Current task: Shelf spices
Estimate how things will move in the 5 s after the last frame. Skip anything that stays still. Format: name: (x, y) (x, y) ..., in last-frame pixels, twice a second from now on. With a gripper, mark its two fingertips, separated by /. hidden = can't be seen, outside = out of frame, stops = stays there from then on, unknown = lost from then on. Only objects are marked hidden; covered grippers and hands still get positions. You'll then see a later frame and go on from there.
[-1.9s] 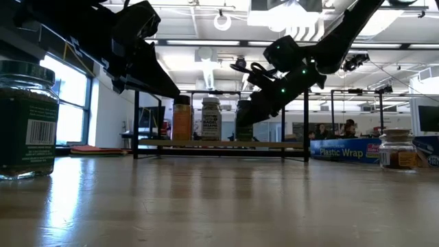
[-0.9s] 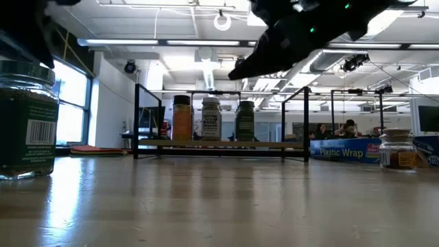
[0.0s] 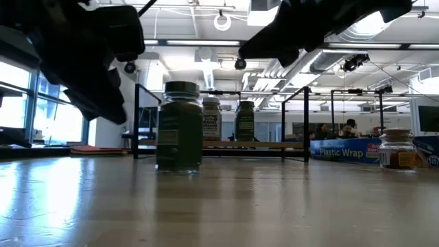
green-capped spice bottle with green label: (180, 128) (192, 128) (205, 128) (214, 128) (215, 127) (237, 150) (243, 152) (247, 154) (247, 154) (264, 89) (255, 96)
robot's left gripper: (124, 123)/(123, 121) (161, 145)/(162, 145) (204, 144)/(204, 143) (207, 139)/(207, 138) (205, 139)/(206, 138) (202, 135)/(203, 134) (204, 137)/(204, 136) (113, 157)/(113, 157) (123, 146)/(123, 145) (110, 140)/(110, 140) (122, 136)/(122, 136)
robot's right gripper: (241, 54)/(241, 54) (240, 101)/(235, 106) (239, 87)/(239, 95) (226, 54)/(235, 69) (217, 87)/(225, 91) (239, 71)/(242, 75) (280, 113)/(250, 103) (262, 157)/(224, 150) (242, 173)/(220, 166) (247, 71)/(242, 71) (245, 75)/(247, 79)

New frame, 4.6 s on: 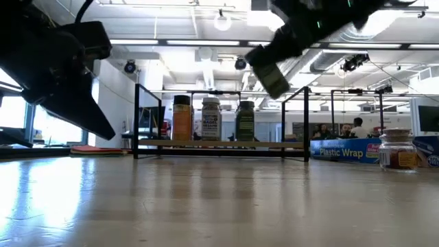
green-capped spice bottle with green label: (268, 72) (252, 102) (240, 117) (241, 119) (241, 119) (242, 119) (247, 119) stops
robot's left gripper: (112, 137)/(113, 137) (122, 137)/(122, 137) (122, 137)/(122, 137) (122, 136)/(123, 136) (124, 135)/(124, 135) (124, 135)/(125, 135) (127, 132)/(127, 132) (127, 132)/(127, 132) (128, 131)/(128, 131) (59, 48)/(57, 47) outside
robot's right gripper: (250, 64)/(249, 65) (238, 87)/(240, 90) (227, 104)/(230, 106) (227, 104)/(231, 105) (228, 99)/(233, 100) (230, 99)/(234, 99) (237, 101)/(240, 101) (237, 103)/(241, 101) (237, 85)/(241, 82) (277, 32)/(273, 31) (293, 47)/(290, 45)

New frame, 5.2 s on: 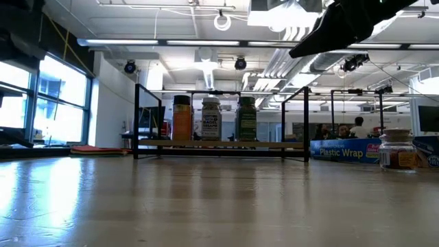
small corked glass jar: hidden hidden hidden (27, 145) (202, 134) (276, 143) (290, 148) (291, 148) (271, 90) (265, 93) (263, 124)
robot's left gripper: outside (15, 131)/outside (26, 130)/outside (43, 139)/(17, 141) (223, 129)/(225, 129) (260, 125)/(270, 125) (206, 89)/(214, 94) (177, 85)/(187, 91) (174, 83)/(184, 89) (172, 79)/(182, 84) (172, 79)/(182, 85)
robot's right gripper: (291, 55)/(289, 54) (290, 56)/(289, 55) (290, 56)/(289, 56) (291, 54)/(290, 54) (296, 48)/(293, 50) (310, 65)/(306, 70) (297, 109)/(290, 108) (283, 143)/(280, 141) (264, 64)/(266, 64) (257, 97)/(259, 98) (255, 121)/(257, 121)

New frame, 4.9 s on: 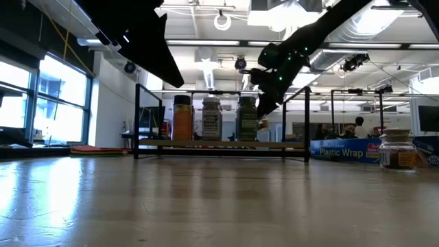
small corked glass jar: (263, 123) (264, 126) (267, 127) (271, 130) (275, 132) stops
robot's left gripper: (172, 79)/(182, 85) (172, 79)/(182, 85) (172, 79)/(182, 85) (172, 79)/(182, 85) (172, 79)/(182, 85) (166, 51)/(172, 47) outside outside outside outside (201, 152)/(208, 147)
robot's right gripper: (255, 119)/(257, 120) (257, 122)/(260, 122) (259, 123)/(262, 123) (262, 125)/(263, 125) (261, 125)/(263, 124) (263, 88)/(265, 86) (273, 6)/(272, 13) outside outside outside outside

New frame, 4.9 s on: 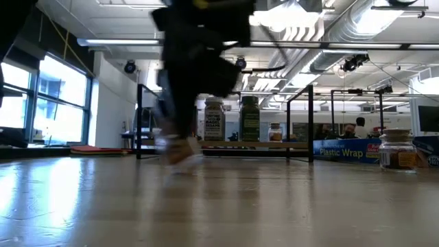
small corked glass jar: (179, 146) (233, 148) (244, 149) (244, 149) (246, 150) (246, 150) (249, 150) (254, 150) (259, 146) (266, 136) (272, 126)
robot's left gripper: (166, 155)/(172, 148) (239, 146)/(251, 140) (167, 103)/(170, 98) (111, 112)/(120, 103) (114, 114)/(122, 104) (117, 110)/(125, 101) (115, 109)/(122, 99) (118, 108)/(125, 97) (118, 107)/(125, 96) (119, 107)/(126, 96) (121, 105)/(129, 92)
robot's right gripper: outside outside (297, 50)/(284, 58) (244, 117)/(237, 116) (245, 133)/(240, 132) (242, 117)/(242, 117) (266, 104)/(247, 114) (263, 141)/(240, 143) (266, 136)/(253, 136) (276, 92)/(273, 92) (275, 116)/(273, 116)

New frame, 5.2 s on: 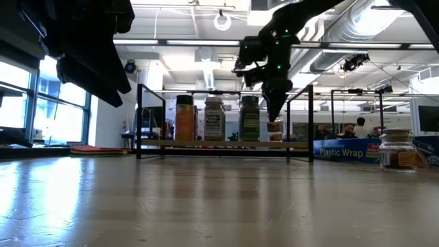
small corked glass jar: (275, 122) (277, 132) stops
small corked glass jar: (398, 150) (398, 150) (398, 150) (398, 150) (398, 150) (398, 150) (373, 130) (336, 126) (297, 128) (281, 129) (280, 130)
robot's left gripper: (122, 104)/(129, 92) (122, 104)/(128, 93) (122, 104)/(128, 92) (122, 104)/(129, 92) (124, 101)/(131, 90) (127, 99)/(133, 87) (127, 99)/(134, 87) (130, 98)/(137, 85) stops
robot's right gripper: (272, 121)/(270, 121) (273, 123)/(273, 122) (273, 122)/(273, 120) (294, 58)/(286, 60) (423, 102)/(397, 106) (410, 136)/(380, 137) (403, 151)/(386, 150) (279, 83)/(277, 85) (282, 128)/(280, 128) (280, 129)/(281, 128) (284, 120)/(284, 118)

